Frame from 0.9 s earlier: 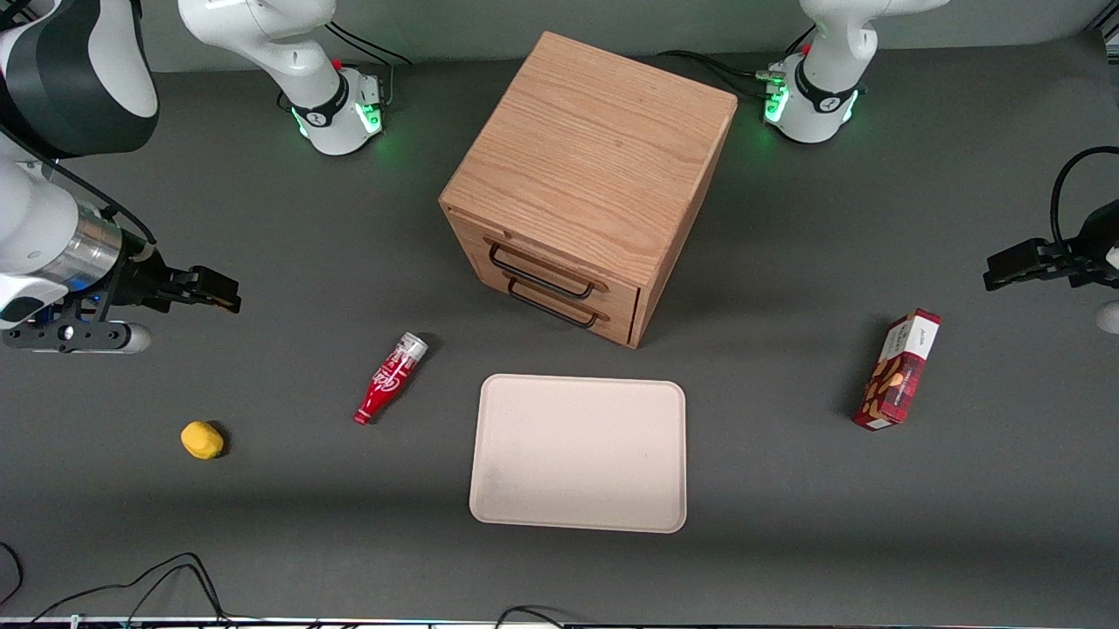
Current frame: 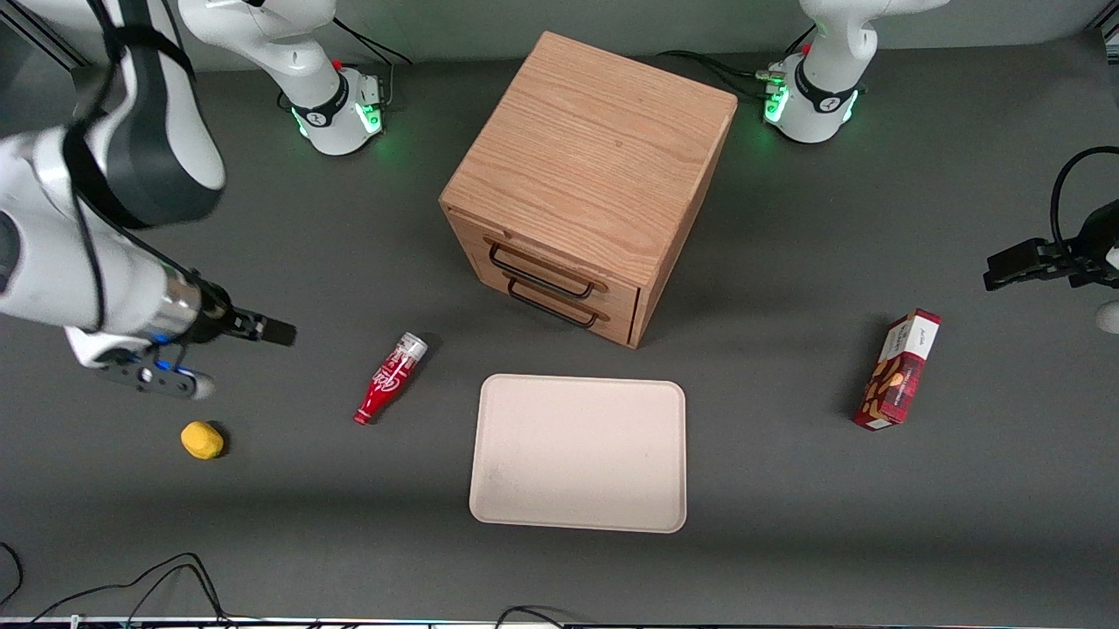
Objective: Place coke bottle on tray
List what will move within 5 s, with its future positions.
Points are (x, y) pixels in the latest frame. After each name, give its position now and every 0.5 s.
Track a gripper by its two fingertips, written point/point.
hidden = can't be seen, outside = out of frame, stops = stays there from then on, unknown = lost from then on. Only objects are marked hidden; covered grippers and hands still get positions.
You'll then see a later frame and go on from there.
red coke bottle: (392, 377) (392, 377) (392, 377) (392, 378) (392, 378) (392, 379) (390, 380) (351, 375) (276, 360) (325, 381) (405, 411)
gripper: (237, 324)/(292, 338) (323, 365)/(365, 388) (368, 365)/(403, 389) (384, 357)/(419, 379) (387, 358)/(421, 379) (396, 365)/(415, 376) (396, 365)/(415, 377) (363, 360)/(384, 374) (270, 326)/(298, 343) (343, 389)/(372, 403) (454, 441)/(482, 446)

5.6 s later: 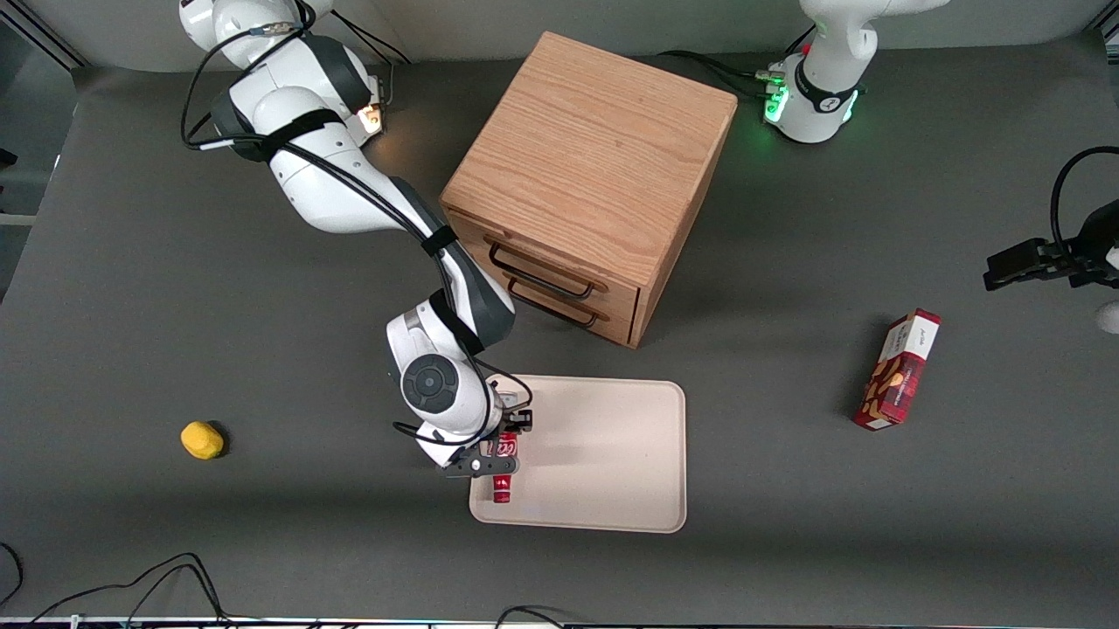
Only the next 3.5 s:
gripper: (495, 431)/(521, 430) (490, 435)/(516, 435) (481, 436)/(522, 438) (477, 437)/(523, 439) (444, 435)/(493, 440) (327, 364)/(381, 370) (201, 270)/(260, 272) (132, 214)/(199, 210)

